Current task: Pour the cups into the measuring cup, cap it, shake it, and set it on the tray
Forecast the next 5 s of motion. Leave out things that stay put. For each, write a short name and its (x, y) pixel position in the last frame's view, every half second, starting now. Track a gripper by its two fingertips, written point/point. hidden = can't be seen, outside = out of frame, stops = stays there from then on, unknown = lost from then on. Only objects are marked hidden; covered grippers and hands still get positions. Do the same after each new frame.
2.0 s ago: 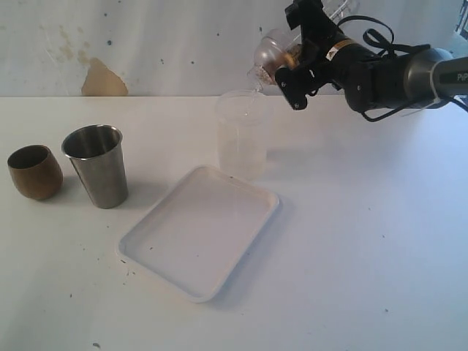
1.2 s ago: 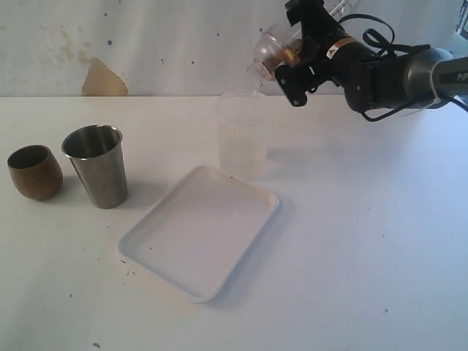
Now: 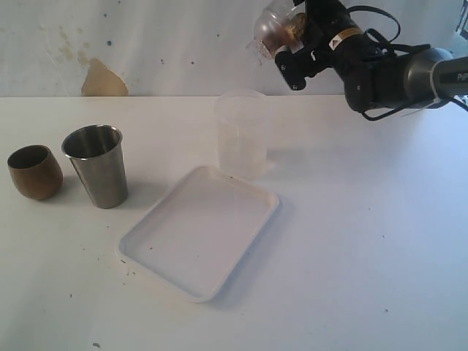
clear plastic shaker with brown pieces: (298, 12) (296, 7) (295, 9) (297, 17) (299, 26) (300, 27) (298, 17) (298, 25) (300, 32) stops
robot's right gripper: (315, 17)/outside (316, 7)/outside (316, 7)/outside outside (315, 14)/outside (311, 54)/(289, 15) (312, 24)/outside (309, 32)/outside (309, 37)/outside stops

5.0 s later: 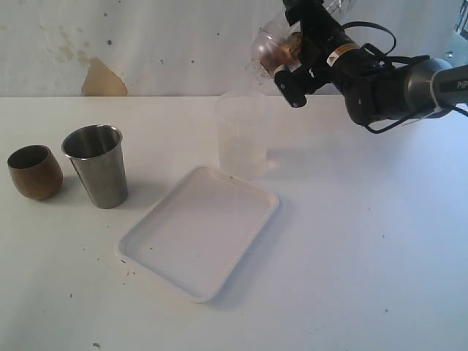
clear plastic shaker with brown pieces: (300, 32) (304, 26) (312, 33) (208, 62) (194, 140) (210, 134) (211, 121) (212, 121) (211, 116) (216, 134) (215, 139)
robot's right gripper: (309, 36)/outside (302, 44)/outside outside (158, 90)/(197, 56) (173, 183)/(202, 146) (206, 160)/(241, 125) (183, 146)/(228, 118) (186, 146)/(232, 123) (188, 139)/(236, 115) (189, 150)/(237, 132) (187, 155)/(234, 135)

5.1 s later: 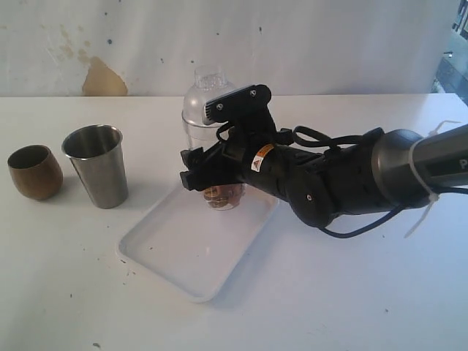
clear plastic shaker with brown pieces: (215, 139) (213, 141) (211, 166) stops
robot's right gripper: (187, 155)/(234, 135) (182, 156)/(229, 139) (172, 150)/(230, 130) (179, 104)/(235, 89) (267, 77)/(268, 77) (363, 111)/(363, 110) (443, 42)/(443, 42) outside outside outside outside

